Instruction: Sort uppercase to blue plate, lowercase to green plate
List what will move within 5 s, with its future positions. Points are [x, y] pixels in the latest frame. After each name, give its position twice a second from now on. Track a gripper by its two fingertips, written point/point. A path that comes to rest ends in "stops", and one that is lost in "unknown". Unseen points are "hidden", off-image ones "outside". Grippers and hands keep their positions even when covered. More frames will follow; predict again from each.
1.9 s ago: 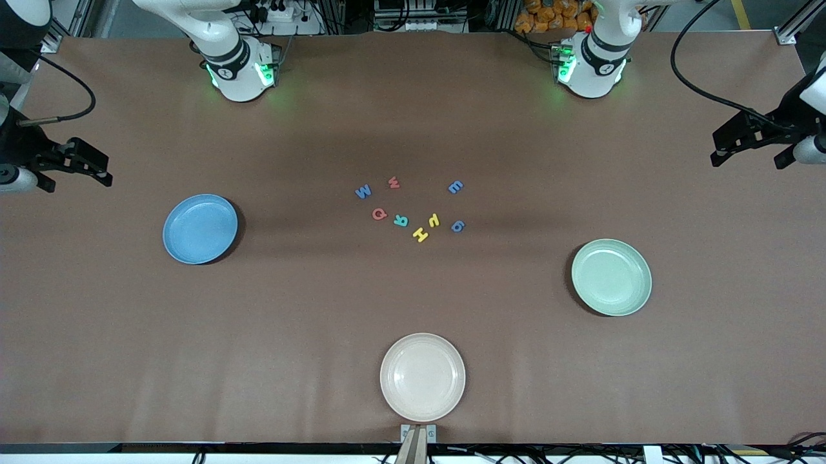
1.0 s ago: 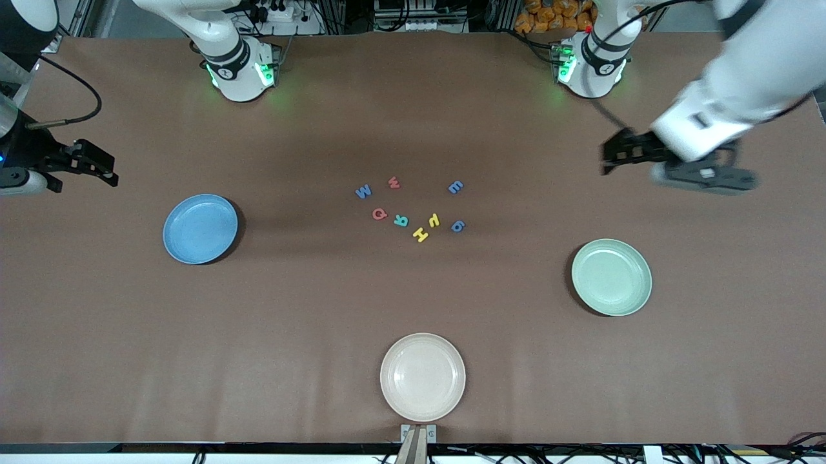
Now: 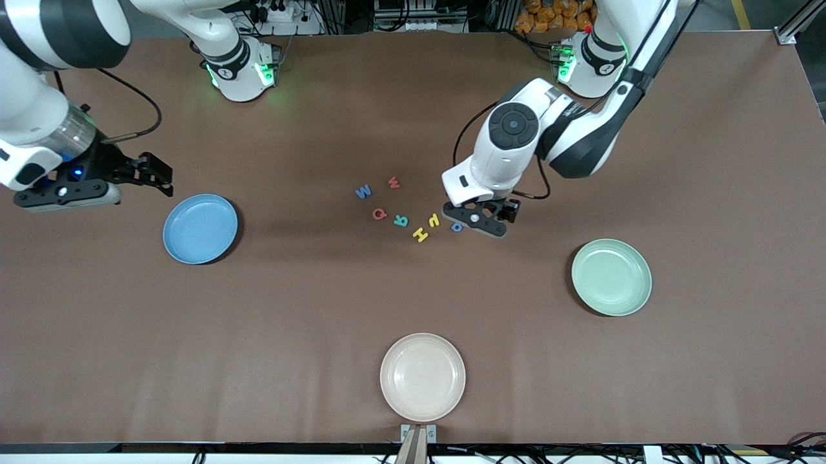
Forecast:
blue letter g: [457, 227] hidden hidden hidden hidden hidden hidden hidden [616, 281] stops
robot's left gripper: [459, 205]/[495, 219] [450, 213]/[482, 229] [451, 220]/[477, 235] [449, 218]/[471, 234] [451, 221]/[468, 235] [456, 228]/[463, 234] [518, 260]/[528, 264] [608, 280]/[619, 281] [599, 278]/[625, 282] [505, 255]/[542, 252] [450, 227]/[482, 215]
robot's right gripper: [123, 200]/[171, 193] [174, 206]/[218, 201] [249, 209]/[290, 207] [303, 219]/[338, 217] [324, 207]/[357, 204] [345, 193]/[376, 186] [349, 195]/[377, 185] [350, 199]/[374, 187] [353, 199]/[370, 191] [357, 198]/[369, 192] [341, 209]/[354, 203]

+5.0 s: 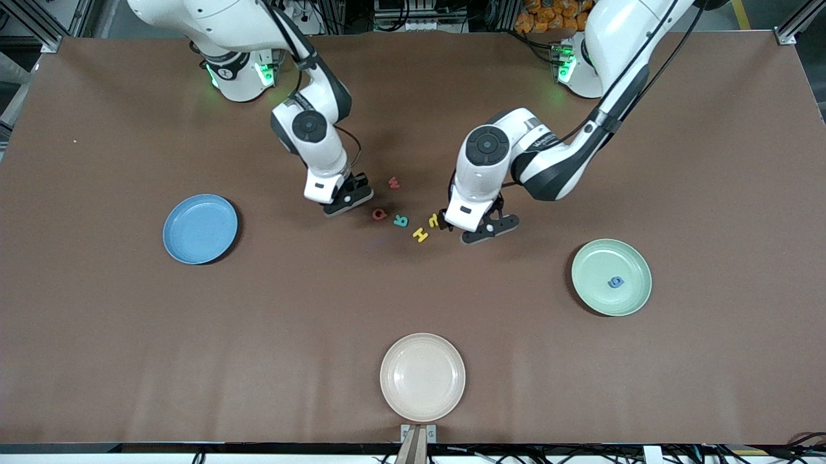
robot's left gripper: [451, 228]/[484, 216] [432, 217]/[464, 205] [422, 222]/[453, 213] [421, 224]/[451, 215] [423, 224]/[449, 216] [427, 224]/[450, 218] [431, 224]/[445, 220] [450, 239]/[459, 236] [545, 270]/[555, 268] [615, 275]/[625, 275] [608, 274]/[632, 274]
robot's right gripper: [344, 208]/[356, 202] [290, 224]/[303, 217] [220, 235]/[232, 227] [207, 233]/[219, 224] [203, 235]/[223, 221] [206, 232]/[228, 221] [223, 227]/[247, 218] [270, 215]/[295, 210] [306, 206]/[332, 204] [331, 211]/[355, 210] [349, 216]/[374, 215]

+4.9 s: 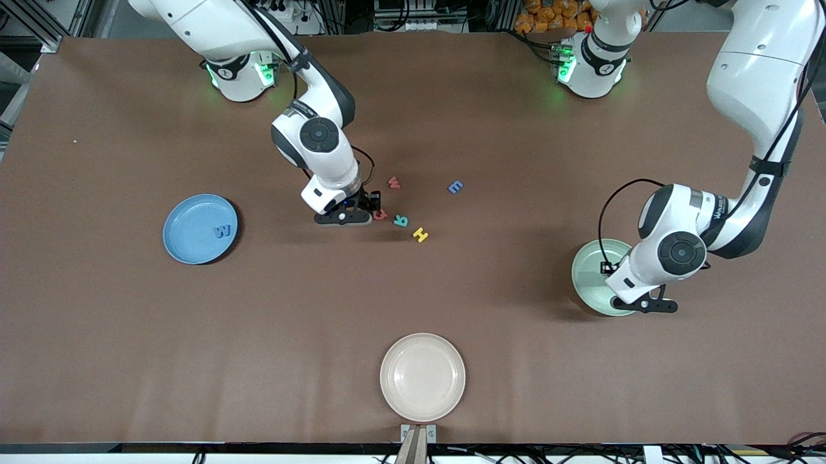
robot's left gripper: [615, 274]/[632, 274] [564, 264]/[602, 262] [480, 216]/[516, 218] [455, 199]/[486, 211] [446, 184]/[475, 198] [441, 181]/[465, 197] [444, 181]/[463, 195] [451, 190]/[458, 195] [512, 238]/[522, 241] [597, 265]/[608, 267] [608, 268]/[624, 271]
robot's right gripper: [346, 216]/[370, 215] [360, 216]/[384, 213] [363, 218]/[387, 214] [365, 220]/[386, 217] [370, 221]/[384, 218] [368, 223]/[381, 221] [352, 236]/[364, 234] [317, 257]/[328, 252] [287, 265]/[298, 260] [243, 267]/[254, 260] [202, 250]/[212, 242]

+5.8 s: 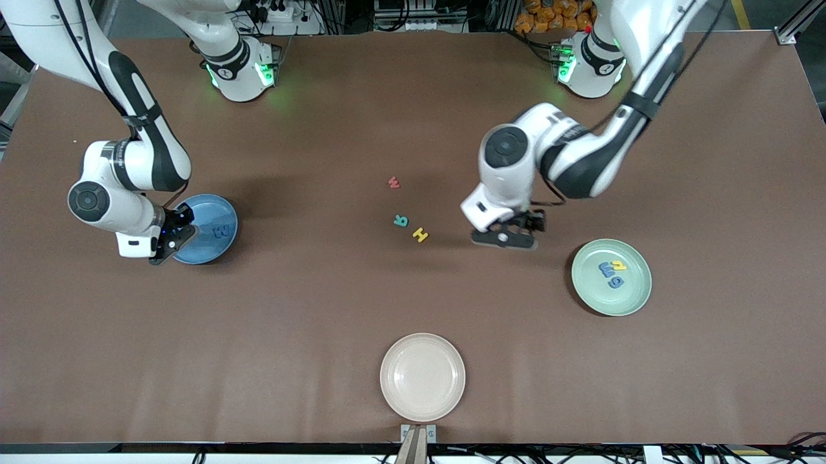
robot's left gripper: [490, 228]/[528, 232] [410, 192]/[445, 188] [379, 189]/[409, 179] [373, 185]/[403, 175] [382, 184]/[405, 177] [387, 184]/[400, 180] [407, 209]/[416, 205] [470, 253]/[480, 250] [554, 280]/[564, 278] [608, 286]/[619, 285] [606, 287]/[638, 285]
robot's right gripper: [179, 236]/[189, 227] [172, 240]/[193, 223] [202, 240]/[226, 226] [249, 236]/[275, 227] [269, 234]/[295, 226] [277, 233]/[302, 226] [292, 235]/[318, 231] [331, 228]/[355, 232] [367, 220]/[388, 232] [386, 226]/[404, 243] [402, 229]/[417, 246]

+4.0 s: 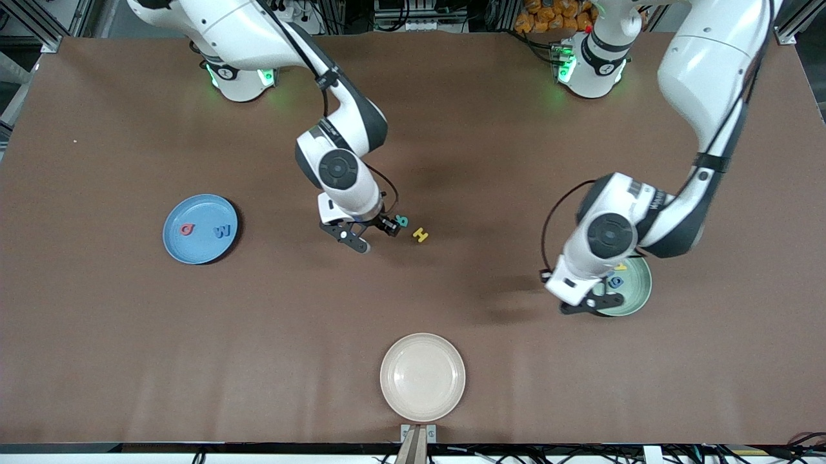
robot's left gripper: [560, 281]/[570, 280] [609, 286]/[620, 285] [608, 288]/[642, 285] [645, 273]/[697, 270] [696, 234]/[753, 226] [708, 204]/[764, 199] [701, 181]/[757, 176] [716, 177]/[773, 170] [723, 178]/[780, 171] [720, 179]/[776, 172] [706, 176]/[759, 170]
robot's right gripper: [368, 219]/[389, 232] [388, 227]/[405, 244] [403, 228]/[418, 246] [413, 225]/[427, 241] [415, 224]/[428, 238] [415, 227]/[426, 238] [416, 230]/[424, 237] [407, 232]/[416, 240] [370, 244]/[381, 250] [310, 256]/[323, 258] [243, 259]/[256, 257]

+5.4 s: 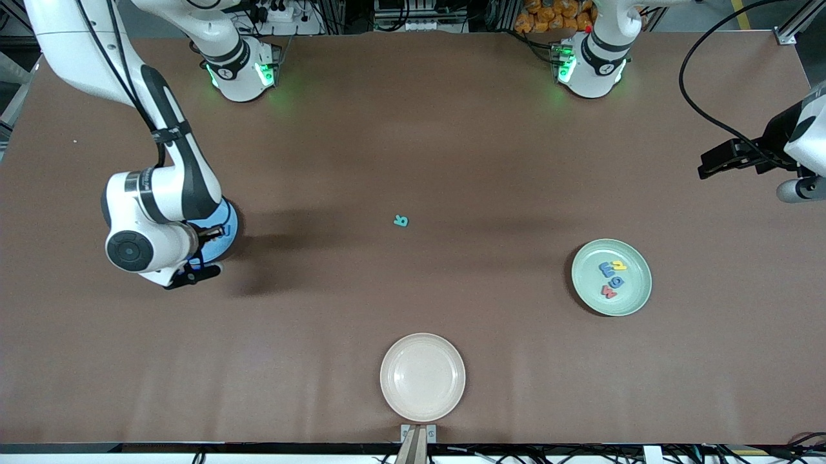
robot's right gripper: [202, 236]/[214, 232] [203, 217]/[215, 212] [198, 215]/[223, 207] [229, 221]/[257, 216] [291, 218]/[320, 220] [356, 224]/[382, 229] [380, 225]/[405, 229] [385, 221]/[408, 225] stops

